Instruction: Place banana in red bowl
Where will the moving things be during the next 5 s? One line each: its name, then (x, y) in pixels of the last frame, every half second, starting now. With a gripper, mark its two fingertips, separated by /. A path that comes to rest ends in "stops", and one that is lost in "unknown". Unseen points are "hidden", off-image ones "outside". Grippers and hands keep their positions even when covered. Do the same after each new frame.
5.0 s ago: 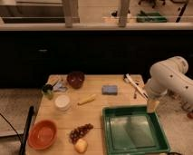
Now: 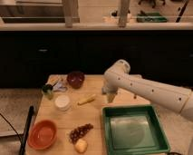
robot's right gripper: (110, 102)/(105, 84) (106, 103)/(102, 84) (104, 103)/(100, 86) (102, 104)/(98, 86) (101, 104)/(97, 87) (101, 104)/(96, 88) (100, 104)/(96, 88) (100, 104)/(96, 88) (98, 104)/(93, 88) (95, 105)/(89, 89) (95, 106)/(88, 90)

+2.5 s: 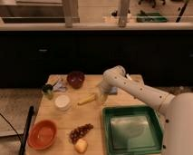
yellow banana: (87, 100) (87, 100) (87, 100) (87, 100) (87, 100) (87, 100) (87, 100) (87, 100) (84, 101) (81, 102) (78, 102)
robot's right gripper: (101, 104)/(96, 88) (100, 104)/(96, 88) (100, 104)/(96, 88) (98, 104)/(93, 88) (95, 105)/(89, 89) (95, 106)/(88, 90) (93, 104)/(88, 93) (91, 100)/(90, 98) (92, 99)/(92, 98) (93, 96)/(93, 95) (94, 96)/(93, 95)

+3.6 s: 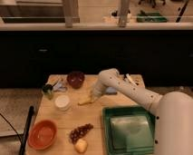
yellow banana: (87, 100) (84, 101) (80, 102) (77, 102) (74, 103) (71, 104) (67, 104) (64, 105) (61, 106) (59, 109) (57, 112)
robot's right gripper: (91, 100)/(90, 99) (92, 99)/(92, 98) (94, 95)/(93, 94) (94, 95)/(94, 94) (91, 94)/(90, 93) (85, 93)/(84, 92) (77, 95)/(76, 94) (72, 98)/(71, 97) (67, 101)/(66, 101) (61, 106)/(60, 105) (58, 109)/(57, 108)

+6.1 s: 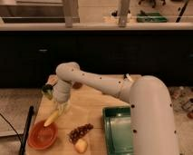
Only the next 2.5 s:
yellow banana: (52, 118) (51, 117) (48, 118) (43, 120) (38, 125) (38, 131)
robot's right gripper: (56, 114)/(55, 113) (55, 112)/(54, 112) (53, 113)/(51, 112) (46, 115)/(45, 114) (41, 119)/(39, 119) (39, 126)/(36, 126)

